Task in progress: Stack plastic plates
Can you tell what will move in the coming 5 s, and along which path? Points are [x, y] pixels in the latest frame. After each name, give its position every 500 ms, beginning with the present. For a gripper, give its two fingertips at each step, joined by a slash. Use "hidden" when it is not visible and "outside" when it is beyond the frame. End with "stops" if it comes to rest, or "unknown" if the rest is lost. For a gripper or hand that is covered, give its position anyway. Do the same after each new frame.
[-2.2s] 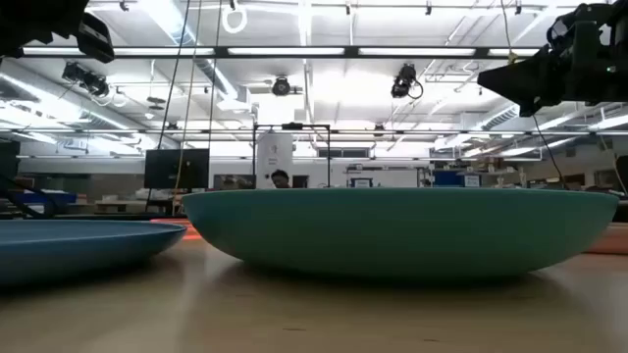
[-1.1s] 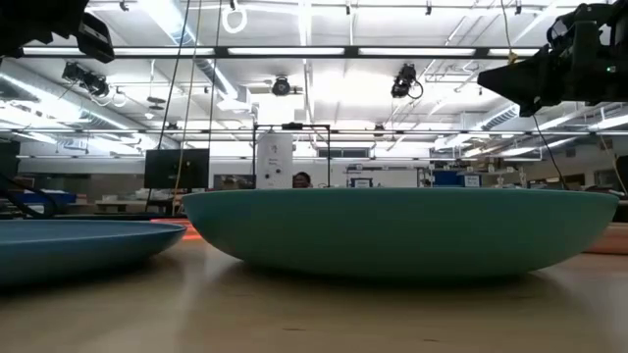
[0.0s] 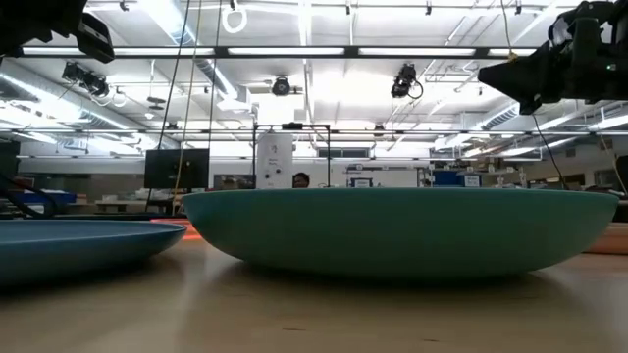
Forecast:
light green plate: [400, 233] [400, 233] [400, 233] [400, 233] [400, 233] [400, 233] [400, 233] [400, 233] [389, 232] [344, 219] [340, 166]
blue plate: [59, 250] [59, 250] [59, 250] [59, 250] [59, 250] [59, 250] [59, 250] [59, 250] [55, 249] [41, 246] [41, 246]
robot's left gripper: outside [148, 15]/[147, 13] [191, 39]/[190, 34] [226, 42]/[225, 31] [267, 46]/[264, 28] [296, 41]/[282, 18] [290, 120]/[254, 100] [239, 214]/[180, 226] [222, 231]/[211, 234] [209, 228]/[205, 229] [220, 151]/[216, 151]
robot's right gripper: [479, 74]/[478, 77] [479, 53]/[477, 58] [462, 70]/[461, 73] [432, 92]/[431, 94] [406, 92]/[405, 94] [403, 95]/[402, 99] stops

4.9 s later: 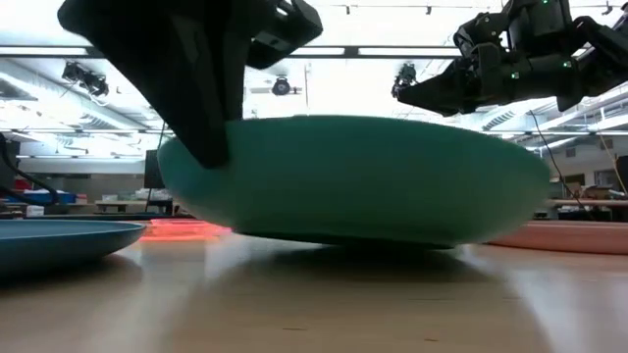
light green plate: [353, 181] [289, 104] [138, 87] [48, 119] [23, 181] [16, 209] [27, 209] stops
robot's left gripper: [226, 163]/[223, 163] [191, 57]/[188, 57] outside outside outside outside outside outside [14, 111]/outside [140, 129]/[134, 125] [228, 145]/[223, 144]
robot's right gripper: [399, 95]/[397, 98] [399, 96]/[397, 99] [398, 91]/[397, 94] [398, 87]/[396, 90] [398, 88]/[397, 91] [398, 88]/[397, 91] [398, 88]/[397, 91] [398, 88]/[397, 91] [397, 74]/[396, 77] [398, 85]/[396, 88] [398, 89]/[397, 92]

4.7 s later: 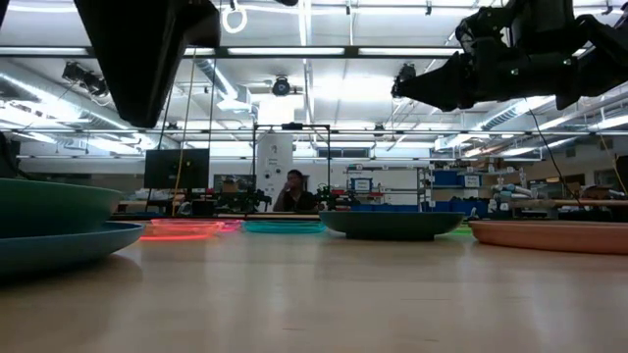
dark green plate: [391, 225] [391, 225] [391, 225] [391, 225] [391, 225] [391, 225] [386, 221] [357, 187] [257, 113] [117, 62] [66, 100]
robot's left gripper: [146, 130]/[138, 125] [269, 150]/[265, 152] [342, 183]/[339, 186] [356, 196]/[348, 203] [358, 211]/[347, 218] [358, 226]/[345, 233] [356, 227]/[354, 228] [335, 191]/[334, 191] [257, 66]/[256, 66] outside outside
robot's right gripper: [398, 87]/[397, 90] [399, 105]/[398, 107] [422, 123]/[422, 126] [432, 130]/[431, 132] [432, 129]/[431, 131] [432, 129]/[431, 131] [431, 128]/[431, 130] [430, 128]/[430, 129] [425, 115]/[425, 117] [418, 85]/[417, 88] [403, 99]/[402, 100]

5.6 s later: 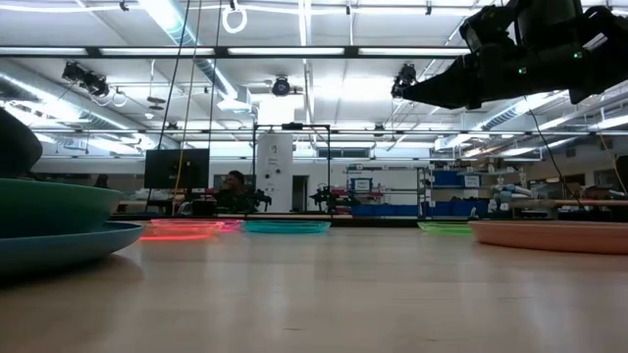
dark green plate: [5, 145] [9, 157] [13, 170] hidden hidden hidden hidden hidden hidden hidden hidden
robot's left gripper: outside outside outside outside outside [9, 99]/outside [247, 131]/[228, 134] [395, 170]/[388, 177] [509, 160]/[501, 172] [537, 191]/[530, 208] [506, 208]/[497, 221]
robot's right gripper: [403, 93]/[402, 95] [403, 95]/[402, 97] [404, 98]/[403, 99] [404, 98]/[403, 100] [404, 98]/[403, 100] [410, 115]/[408, 118] [430, 124]/[429, 127] [447, 120]/[448, 123] [470, 129]/[470, 137] [484, 117]/[483, 126] [483, 118]/[483, 127]

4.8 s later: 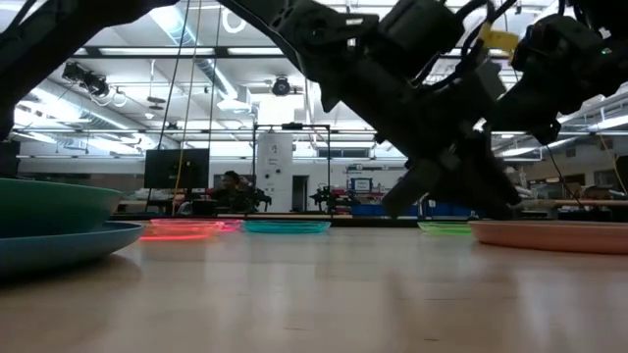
salmon-coloured plate: [561, 236] [563, 236] [562, 236] [565, 236] [562, 236] [562, 236] [562, 236] [562, 236] [562, 236] [553, 233] [553, 219]
robot's left gripper: [521, 197]/[514, 211] [497, 207]/[487, 220] [499, 207]/[492, 217] [499, 213]/[491, 223] [473, 205]/[464, 216] [463, 223]/[449, 234] [456, 227]/[444, 237] [421, 245]/[409, 253] [455, 229]/[445, 239] [504, 179]/[489, 204] [494, 173]/[472, 205]
robot's right gripper: [484, 118]/[484, 128] [478, 107]/[477, 116] [478, 106]/[476, 115] [484, 118]/[483, 127] [524, 185]/[527, 187] [552, 213]/[555, 214] [531, 213]/[533, 213] [507, 216]/[502, 217] [513, 235]/[509, 235] [516, 225]/[516, 225] [520, 219]/[520, 219]

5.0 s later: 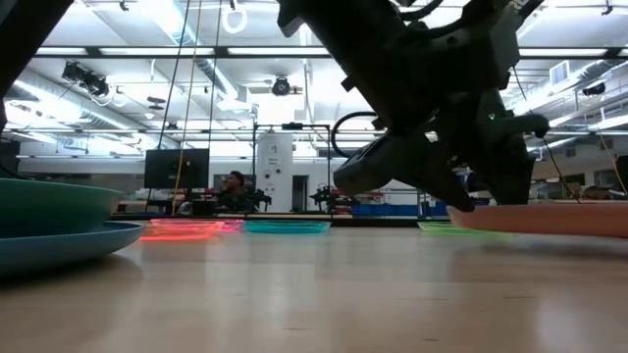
salmon-coloured plate: [553, 219] [555, 197] [553, 180] [542, 192] [491, 176] [430, 153] [352, 122] [275, 91] [160, 77] [64, 73] [20, 78]
robot's left gripper: [494, 173]/[472, 205] [479, 187]/[459, 213] [477, 190]/[466, 205] [474, 194]/[468, 202] [460, 193]/[455, 201] [390, 134]/[386, 140] [319, 100]/[316, 103] [242, 72]/[240, 72] [80, 33]/[74, 28] outside outside
robot's right gripper: [520, 219]/[520, 219] [521, 215]/[520, 215] [514, 209]/[514, 209] [509, 213]/[508, 216] [479, 170]/[477, 178] [450, 98]/[450, 106] [433, 104]/[431, 114] [428, 108]/[423, 120] [451, 119]/[441, 130] [472, 114]/[459, 125] [466, 116]/[454, 126]

